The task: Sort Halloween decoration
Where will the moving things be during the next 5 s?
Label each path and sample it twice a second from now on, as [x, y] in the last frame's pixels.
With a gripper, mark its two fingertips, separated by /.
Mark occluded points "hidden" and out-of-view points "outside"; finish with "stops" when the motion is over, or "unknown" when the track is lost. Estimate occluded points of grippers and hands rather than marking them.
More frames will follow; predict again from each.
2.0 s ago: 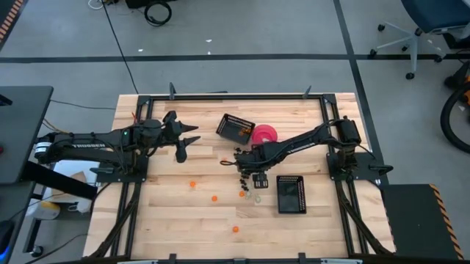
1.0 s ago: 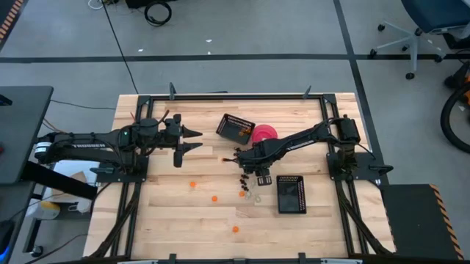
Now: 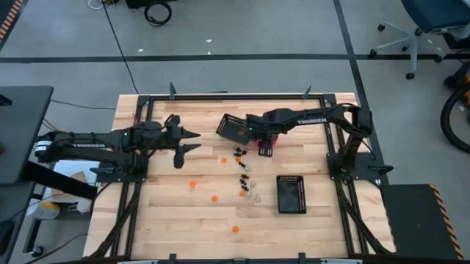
robot's left gripper: [200, 137]/[201, 145] [197, 139]/[199, 147] [204, 125]/[206, 134] [201, 119]/[204, 128] [198, 117]/[201, 126] [199, 112]/[201, 121] stops
robot's right gripper: [262, 144]/[263, 136] [251, 136]/[252, 126] [234, 155]/[232, 144] [219, 173]/[218, 163] [215, 203]/[210, 194] [215, 206]/[208, 197] [215, 200]/[212, 196] [215, 191]/[212, 187] [228, 160]/[226, 155] [233, 131]/[234, 126] [228, 137]/[229, 129]

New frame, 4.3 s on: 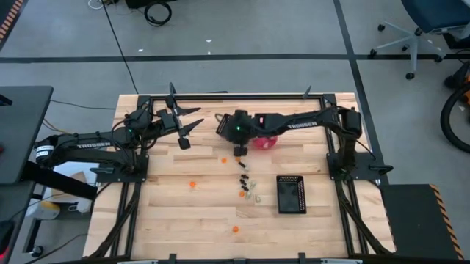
small orange pumpkin: [224, 160] hidden hidden hidden [224, 160] [225, 160] hidden hidden hidden [224, 138] [224, 138]
robot's left gripper: [200, 110]/[203, 119] [200, 109]/[203, 118] [200, 109]/[203, 117] [200, 109]/[203, 118] [200, 109]/[203, 117] [200, 109]/[203, 117] [200, 109]/[203, 117] [206, 141]/[206, 148] [208, 148]/[208, 155] [203, 170]/[202, 177] [196, 176]/[196, 186]
robot's right gripper: [230, 138]/[230, 132] [234, 130]/[235, 122] [217, 155]/[218, 146] [218, 162]/[219, 154] [223, 164]/[224, 156] [223, 164]/[224, 159] [226, 162]/[226, 157] [235, 144]/[237, 139] [237, 142]/[238, 135] [241, 150]/[243, 142] [244, 160]/[245, 153]

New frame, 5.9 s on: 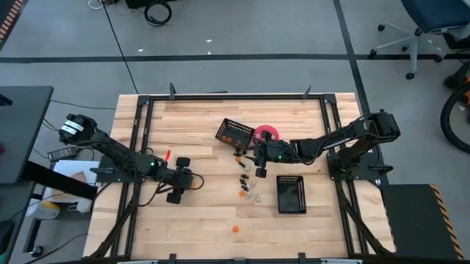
small orange pumpkin: [192, 184] [193, 184] [194, 184] [195, 184] hidden [217, 141] hidden hidden hidden [245, 135] [245, 135]
robot's left gripper: [193, 180]/[191, 189] [194, 184]/[193, 190] [195, 183]/[194, 188] [196, 185]/[195, 188] [202, 180]/[201, 183] [221, 153]/[221, 156] [230, 130]/[231, 133] [234, 132]/[234, 136] [233, 131]/[235, 137] [239, 144]/[238, 150] [229, 167]/[229, 174]
robot's right gripper: [245, 156]/[246, 149] [245, 157]/[246, 149] [245, 157]/[246, 149] [245, 157]/[246, 149] [249, 153]/[251, 145] [254, 145]/[257, 138] [255, 144]/[258, 137] [256, 144]/[258, 137] [256, 145]/[258, 138] [256, 157]/[257, 150] [250, 173]/[250, 165]

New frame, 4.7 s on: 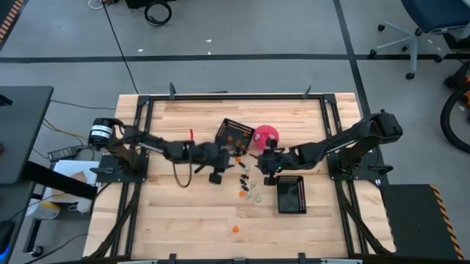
robot's left gripper: [236, 158]/[235, 165] [227, 167]/[227, 174] [226, 167]/[226, 174] stops
robot's right gripper: [255, 165]/[256, 158] [248, 173]/[247, 163] [247, 173]/[246, 163] [248, 173]/[247, 166] [247, 170]/[247, 165] [248, 169]/[247, 164] [246, 172]/[245, 163] [245, 172]/[245, 166] [247, 168]/[247, 164] [255, 153]/[255, 149] [261, 144]/[262, 140]

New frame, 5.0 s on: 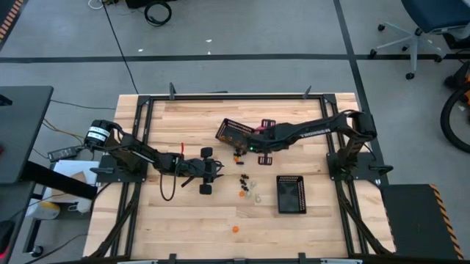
robot's right gripper: [261, 144]/[262, 140] [262, 142]/[264, 136] [253, 147]/[253, 140] [245, 184]/[244, 175] [245, 182]/[245, 173] [246, 178]/[246, 174] [249, 167]/[249, 165] [280, 182]/[280, 179] [289, 194]/[290, 189] [267, 189]/[267, 181] [256, 190]/[254, 182]

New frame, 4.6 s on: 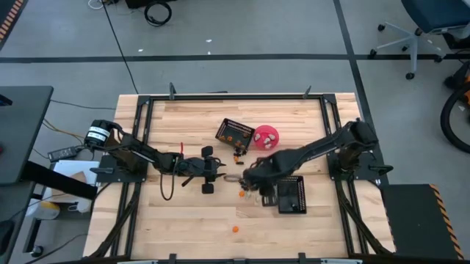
robot's right gripper: [262, 192]/[261, 184] [255, 190]/[253, 181] [254, 189]/[251, 181] [254, 187]/[252, 182] [252, 179]/[251, 175] [265, 144]/[266, 140] [266, 139]/[267, 135] [251, 154]/[252, 147] [250, 189]/[249, 177] [248, 199]/[244, 190] [250, 199]/[246, 192]

